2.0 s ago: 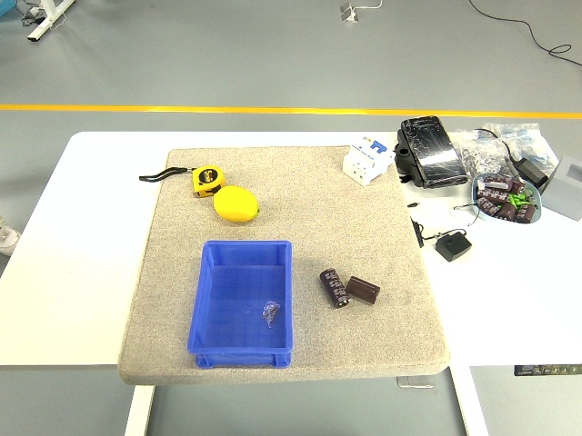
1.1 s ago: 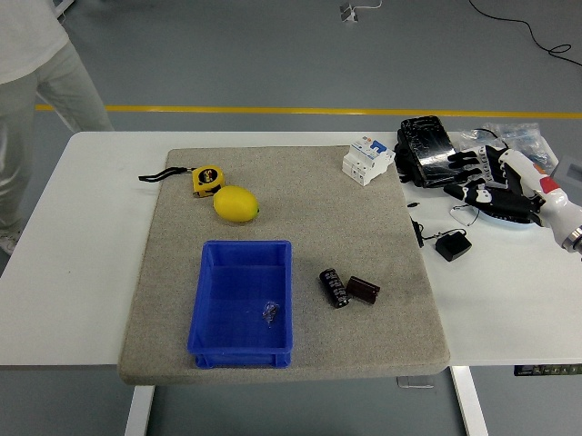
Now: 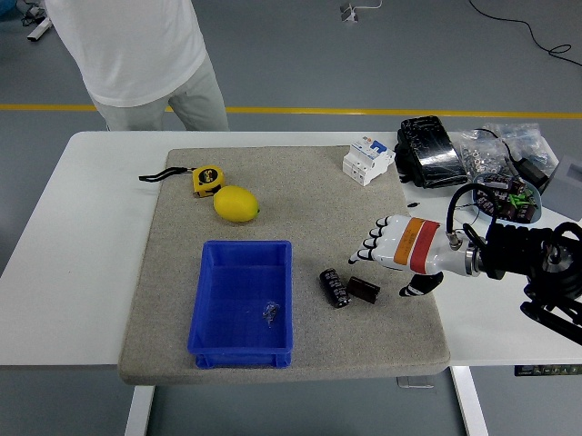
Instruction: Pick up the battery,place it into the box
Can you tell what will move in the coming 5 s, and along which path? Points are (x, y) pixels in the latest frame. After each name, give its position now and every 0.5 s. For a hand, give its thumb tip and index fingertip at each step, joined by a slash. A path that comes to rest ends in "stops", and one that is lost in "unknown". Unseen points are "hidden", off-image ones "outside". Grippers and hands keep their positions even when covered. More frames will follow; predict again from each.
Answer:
short dark cylindrical battery: (363, 290) (363, 290) (363, 290) (363, 290) (363, 290) (366, 291) (368, 280) (334, 250) (251, 256) (223, 329) (222, 335)
long dark cylindrical battery: (335, 288) (335, 288) (335, 288) (335, 288) (335, 288) (337, 287) (343, 285) (347, 284) stops
five-fingered robot hand: (401, 293)/(350, 262) (393, 299)/(343, 269) (389, 303)/(342, 274) (385, 303)/(341, 275) (383, 302)/(343, 276) (382, 300)/(349, 280) (384, 286)/(351, 272) (352, 257)/(317, 242) (272, 256)/(229, 238) (260, 283)/(199, 249) (318, 263)/(270, 217)

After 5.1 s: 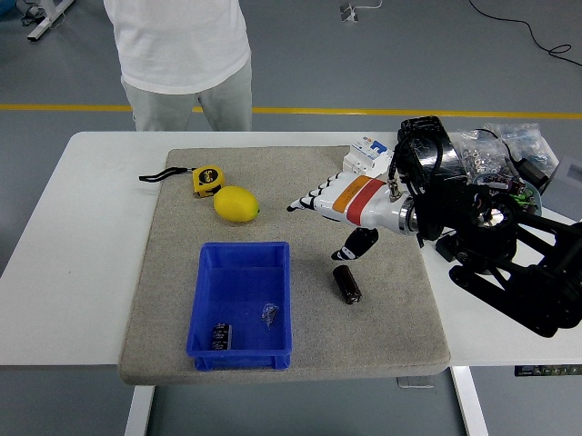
long dark cylindrical battery: (347, 284) (347, 284) (347, 284) (347, 284) (347, 284) (347, 284) (346, 285) (345, 286) (344, 276) (320, 253) (276, 256)
five-fingered robot hand: (334, 257)/(289, 209) (371, 303)/(334, 253) (376, 303)/(343, 255) (371, 308)/(342, 261) (365, 307)/(343, 261) (358, 307)/(344, 263) (352, 307)/(344, 265) (347, 306)/(345, 266) (342, 294)/(344, 255) (317, 273)/(320, 231) (274, 275)/(271, 230)

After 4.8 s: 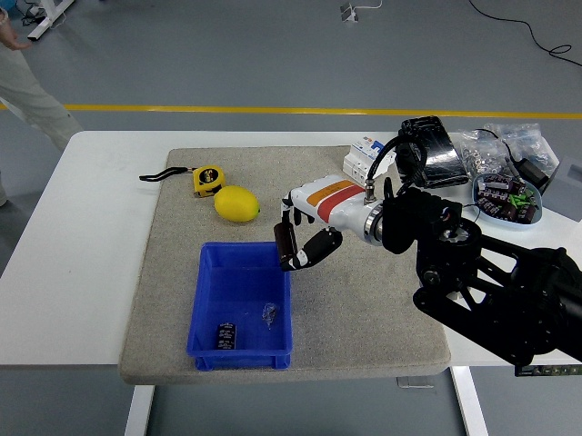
long dark cylindrical battery: (286, 245) (259, 272) (257, 301) stops
five-fingered robot hand: (284, 266)/(286, 222) (260, 289)/(249, 242) (256, 279)/(249, 221) (276, 206)/(275, 150) (489, 74)/(449, 15) (567, 107)/(547, 74) (545, 164)/(513, 154) (501, 191)/(470, 185) (486, 194)/(459, 190) (482, 195)/(456, 190) (474, 198)/(450, 193)

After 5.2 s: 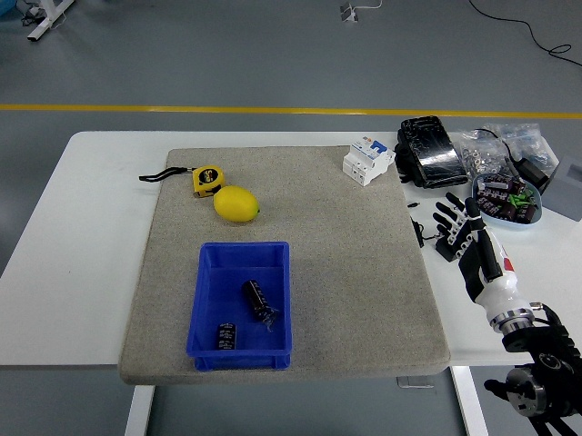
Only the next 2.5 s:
five-fingered robot hand: (470, 200)/(447, 194) (457, 203)/(436, 196) (462, 200)/(441, 193) (474, 199)/(453, 192) stops

